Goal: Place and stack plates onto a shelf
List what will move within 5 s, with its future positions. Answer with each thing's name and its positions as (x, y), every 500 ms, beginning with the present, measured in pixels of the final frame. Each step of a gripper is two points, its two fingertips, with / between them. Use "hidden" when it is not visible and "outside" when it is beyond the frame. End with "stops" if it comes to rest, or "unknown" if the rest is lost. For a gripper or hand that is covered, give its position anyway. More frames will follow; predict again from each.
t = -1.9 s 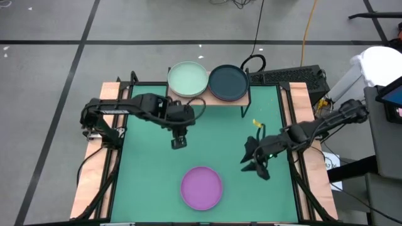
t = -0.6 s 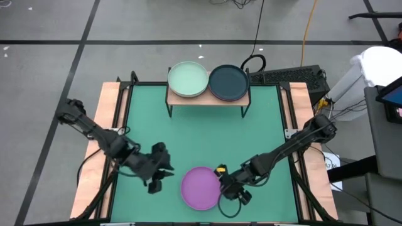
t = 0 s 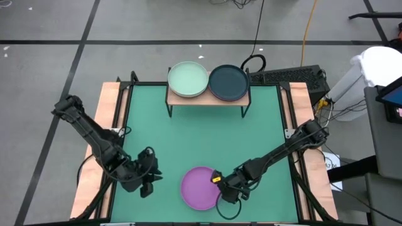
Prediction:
purple plate: (202, 188) (202, 188) (201, 184) (202, 175) (204, 161) (205, 147) (208, 130) (212, 110) (222, 86) (228, 71) (229, 71)
robot's left gripper: (162, 175)/(162, 179) (162, 175)/(163, 179) (162, 175)/(163, 179) (162, 174)/(163, 178) (164, 172)/(164, 176) (164, 171)/(165, 175) (167, 167)/(167, 171) (170, 160)/(171, 163) (173, 152)/(174, 156) (175, 148)/(176, 151) (175, 144)/(177, 148)
robot's right gripper: (224, 193)/(219, 190) (222, 189)/(218, 187) (220, 188)/(220, 188) (218, 186)/(218, 186) (221, 178)/(221, 178) (217, 169)/(217, 169) (220, 152)/(220, 152) (225, 132)/(225, 132) (234, 104)/(234, 104) (230, 92)/(230, 92) (228, 89)/(228, 89)

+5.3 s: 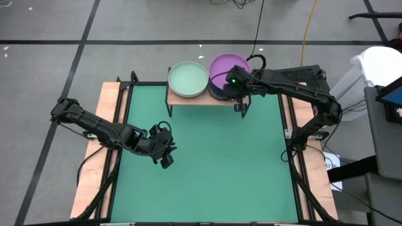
purple plate: (230, 73) (231, 77) (229, 78) (229, 81) stops
robot's left gripper: (175, 144)/(177, 148) (175, 144)/(177, 148) (175, 143)/(177, 146) (176, 143)/(177, 146) (176, 143)/(177, 146) (176, 142)/(177, 145) (176, 139)/(178, 143) (176, 139)/(178, 143) (176, 137)/(178, 141) (177, 135)/(179, 138) (184, 128)/(184, 129)
robot's right gripper: (230, 91)/(230, 91) (232, 94)/(232, 94) (231, 96)/(231, 96) (232, 99)/(232, 99) (229, 99)/(229, 95) (231, 97)/(231, 93) (233, 102)/(233, 102) (233, 95)/(233, 95) (234, 98)/(234, 98) (238, 93)/(238, 93) (243, 93)/(243, 93)

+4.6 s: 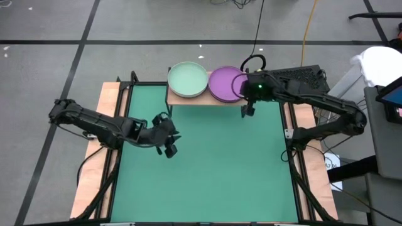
robot's left gripper: (179, 133)/(180, 137) (182, 125)/(182, 125) (178, 120)/(178, 120) (174, 124)/(174, 124) (165, 131)/(165, 131) (162, 137)/(162, 137) (163, 138)/(163, 138) (163, 138)/(163, 138) (164, 134)/(164, 134) (164, 132)/(164, 132) (163, 137)/(163, 137)
robot's right gripper: (239, 93)/(239, 93) (244, 94)/(244, 94) (247, 97)/(247, 97) (245, 112)/(245, 112) (242, 111)/(242, 111) (242, 115)/(242, 115) (241, 117)/(241, 117) (243, 120)/(243, 120) (243, 124)/(243, 124) (243, 128)/(243, 128) (245, 125)/(245, 125)

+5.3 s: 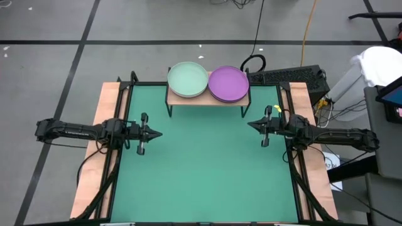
robot's right gripper: (247, 124)/(247, 124) (247, 131)/(247, 131) (251, 135)/(251, 135) stops

